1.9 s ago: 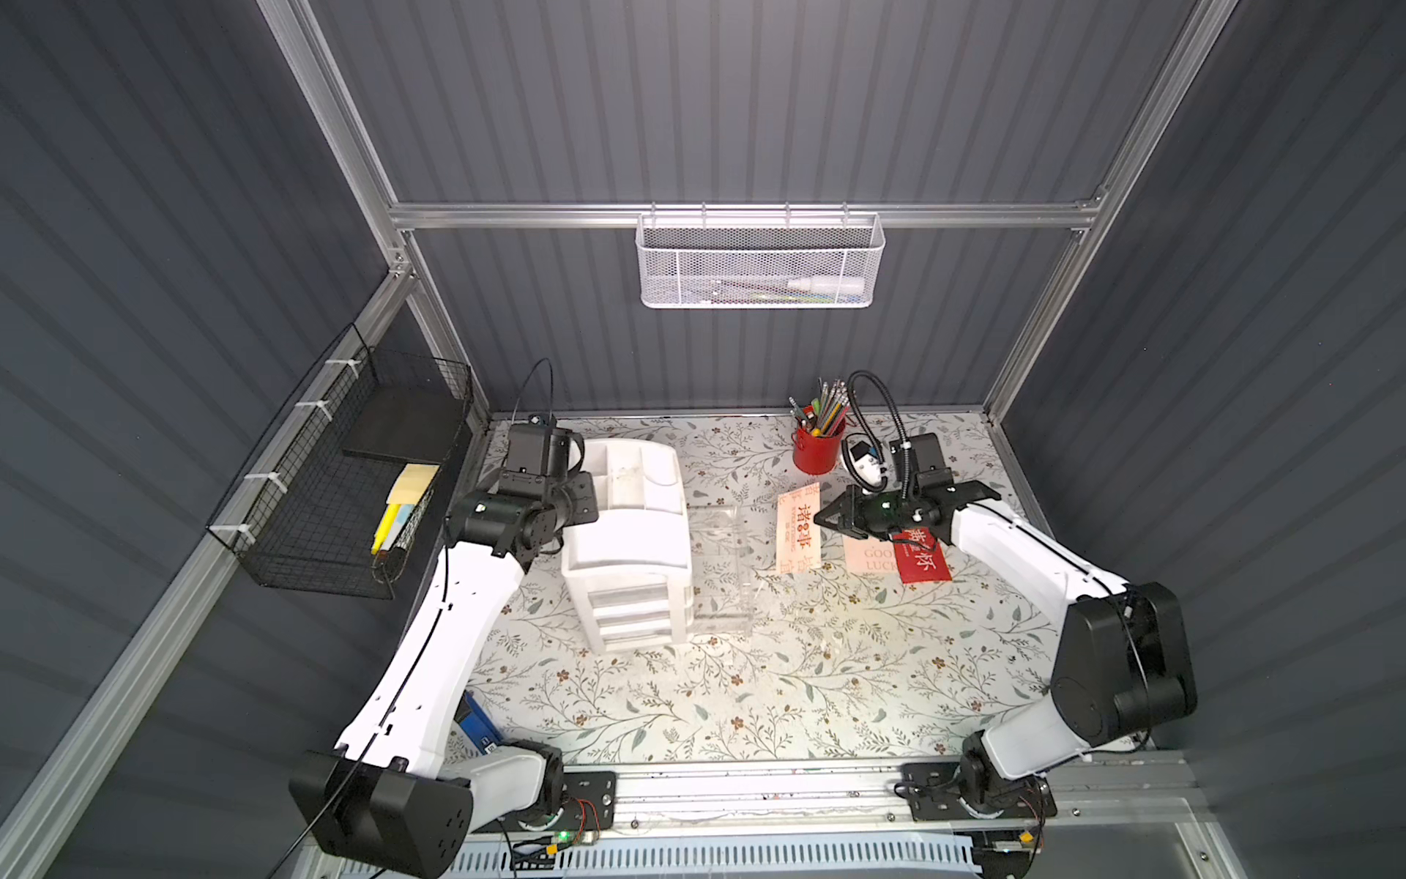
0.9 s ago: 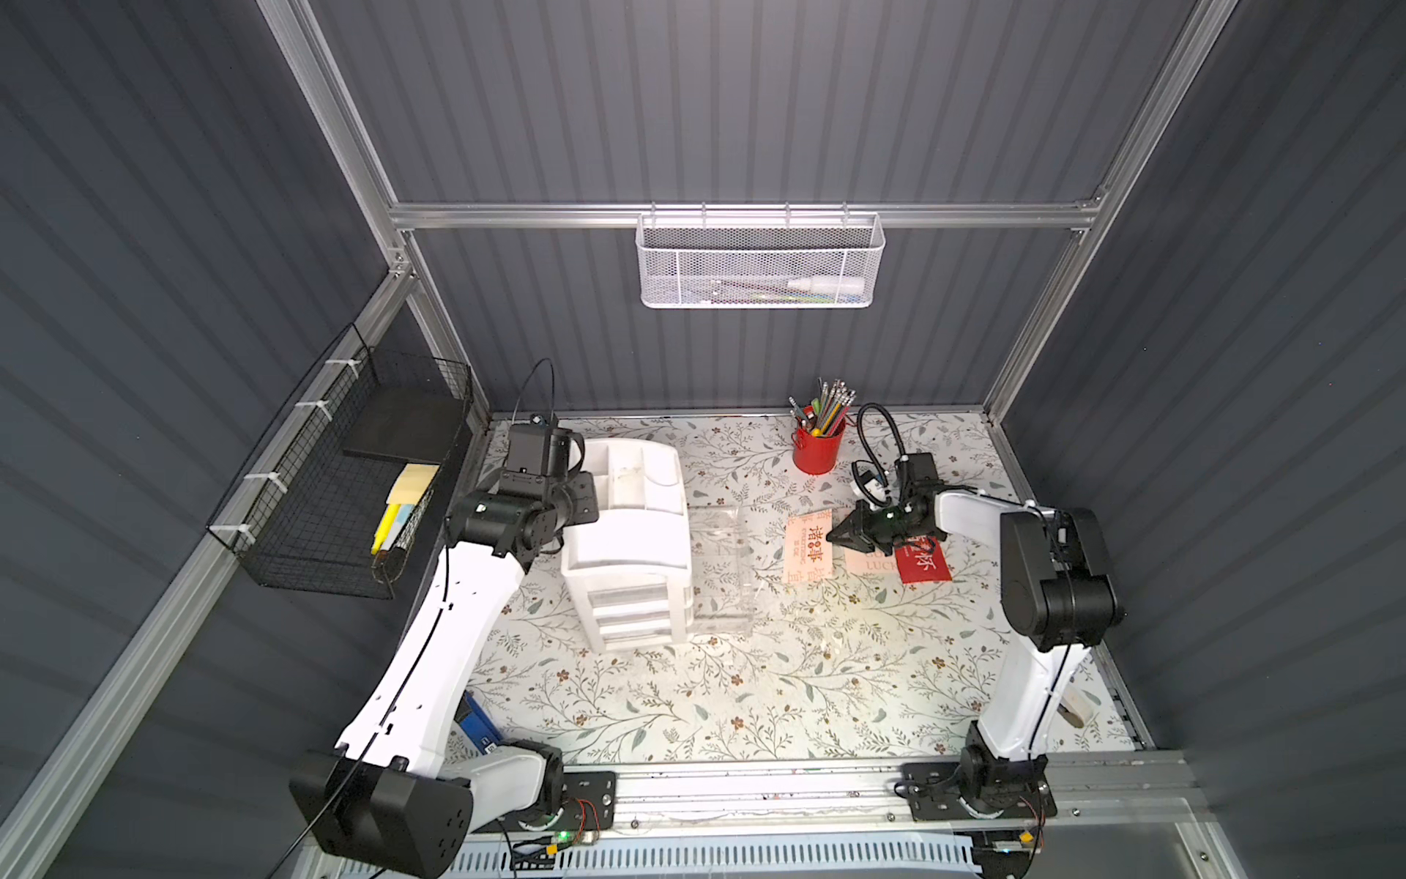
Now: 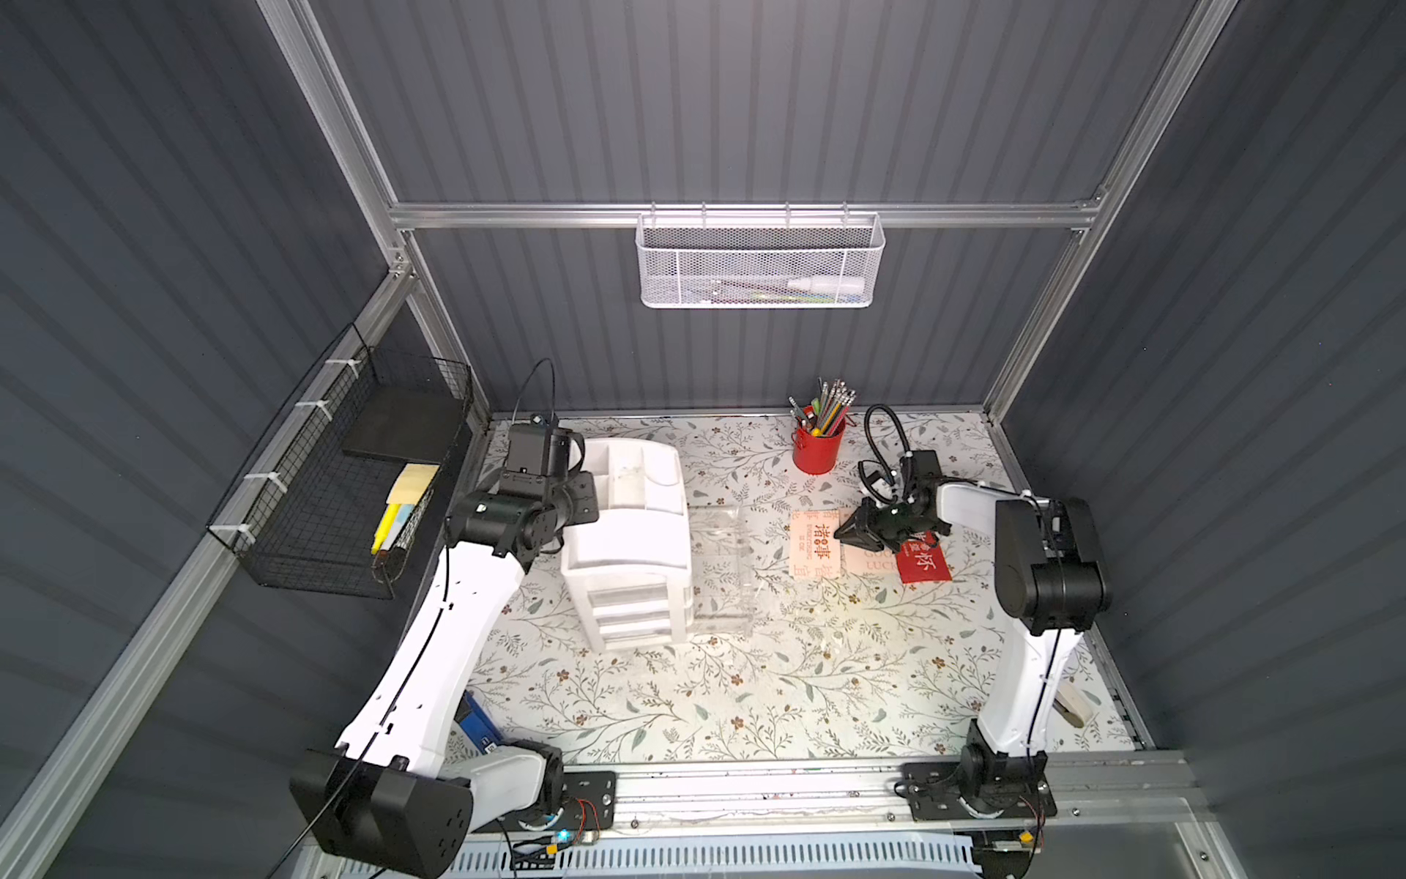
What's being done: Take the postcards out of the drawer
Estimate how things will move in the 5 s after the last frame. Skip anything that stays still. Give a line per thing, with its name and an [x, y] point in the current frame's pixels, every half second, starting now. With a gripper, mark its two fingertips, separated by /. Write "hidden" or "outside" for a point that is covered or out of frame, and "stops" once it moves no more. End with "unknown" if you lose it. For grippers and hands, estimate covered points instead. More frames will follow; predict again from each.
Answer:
clear plastic drawer: [716, 567] [716, 567] [716, 567] [715, 567] [714, 567] [696, 567] [678, 565] [655, 565] [653, 565] [659, 550] [667, 527]
white drawer organizer: [628, 543] [628, 543] [628, 543] [628, 543] [628, 543] [630, 541] [632, 541] [633, 541] [635, 539] [645, 526] [658, 499]
robot's left gripper: [570, 492]/[575, 492] [570, 492]/[575, 492] [570, 492]/[576, 491] [571, 491]/[576, 490] [572, 490]/[578, 490] [575, 491]/[581, 490] [577, 490]/[583, 489] [578, 490]/[583, 489] [579, 488]/[585, 487] [593, 474]/[598, 473] [610, 445]/[615, 444]
robot's right gripper: [835, 536]/[840, 540] [835, 530]/[841, 536] [835, 532]/[840, 535] [787, 558]/[788, 559] [750, 569]/[751, 570] [733, 563]/[734, 563] [714, 562]/[715, 562] [697, 566]/[698, 566] [694, 565]/[695, 565] [734, 535]/[740, 538] [766, 558]/[773, 561]

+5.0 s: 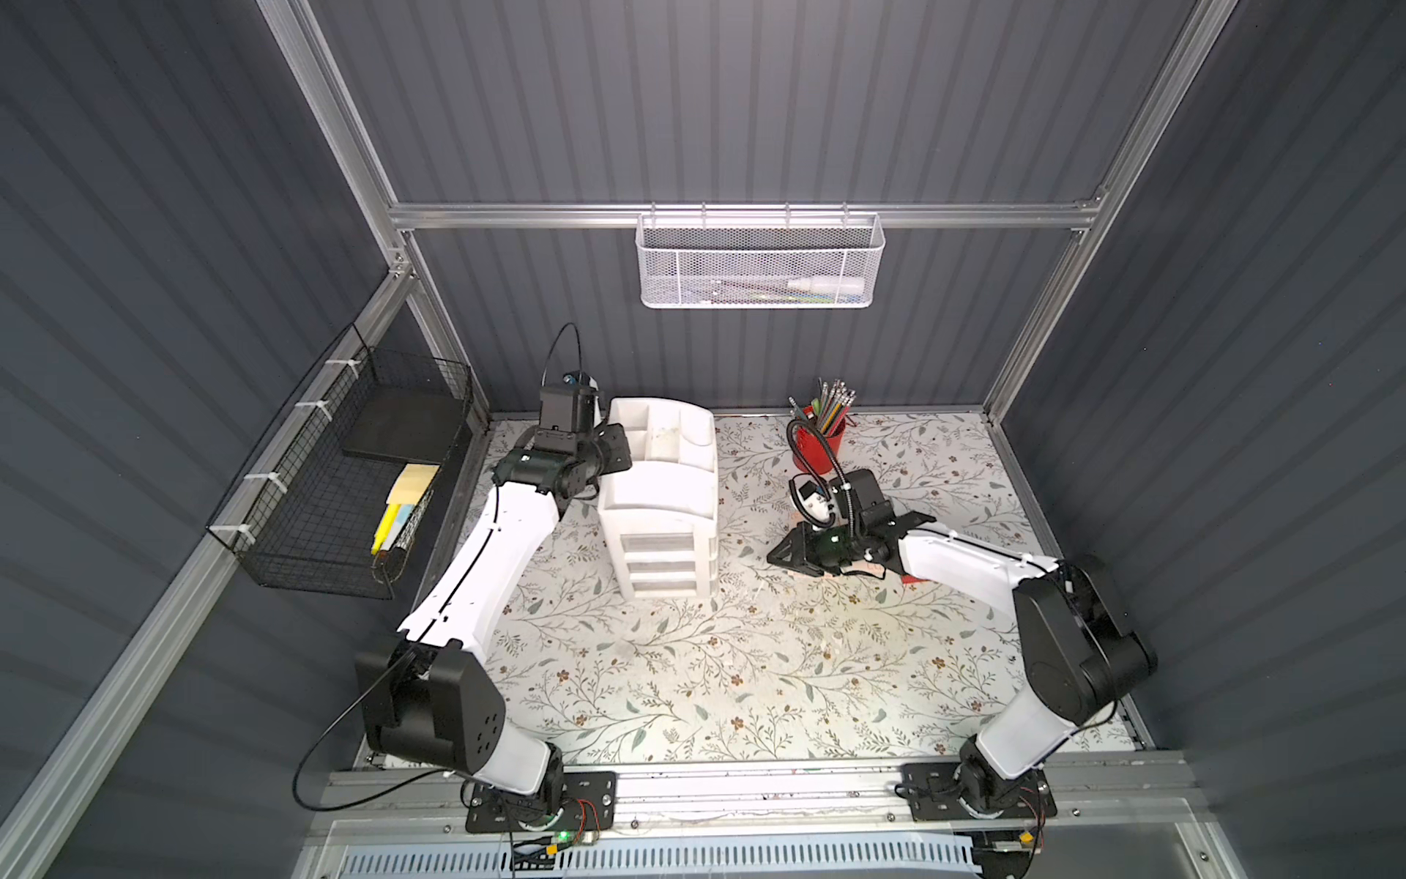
robot's left gripper: [612, 443]/[617, 442] [628, 427]/[633, 426] [630, 423]/[634, 422] [626, 427]/[638, 424] [622, 420]/[643, 415] [590, 405]/[619, 400] [530, 400]/[591, 390] [521, 437]/[587, 425] [529, 514]/[588, 502] [529, 517]/[586, 509] [540, 531]/[593, 527]
robot's right gripper: [768, 558]/[775, 561] [785, 555]/[792, 558] [789, 560]/[797, 562] [791, 561]/[798, 564] [792, 559]/[799, 563] [798, 549]/[812, 554] [838, 528]/[872, 541] [912, 510]/[959, 530] [955, 519]/[1007, 550] [959, 532]/[1012, 561] [950, 527]/[1002, 552]

